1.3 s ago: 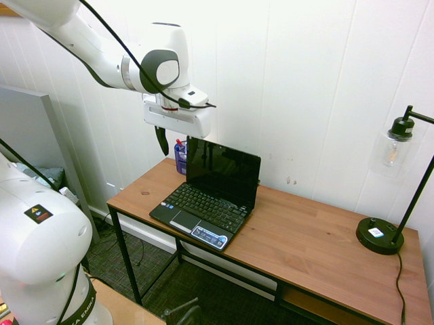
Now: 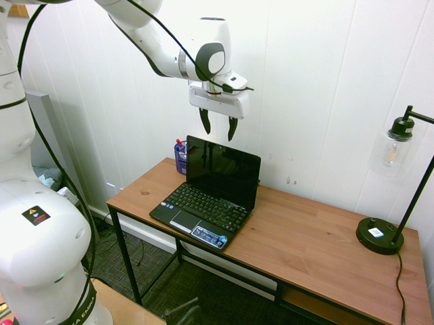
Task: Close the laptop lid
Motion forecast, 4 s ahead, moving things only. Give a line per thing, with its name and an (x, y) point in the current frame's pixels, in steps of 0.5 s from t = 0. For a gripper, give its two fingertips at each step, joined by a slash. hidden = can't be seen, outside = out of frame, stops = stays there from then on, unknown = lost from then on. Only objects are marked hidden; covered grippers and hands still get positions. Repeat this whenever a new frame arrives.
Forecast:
black laptop: (210, 193) (210, 193) (210, 193) (210, 193) (210, 193) (209, 193) (207, 198) (204, 205) (201, 211)
gripper: (230, 139)/(211, 132) (233, 142)/(215, 134) (231, 147)/(218, 141) (226, 151)/(219, 148) (220, 153)/(219, 153) (215, 161)/(215, 161) (210, 165)/(210, 165) (201, 176)/(201, 176) (194, 190)/(194, 190)

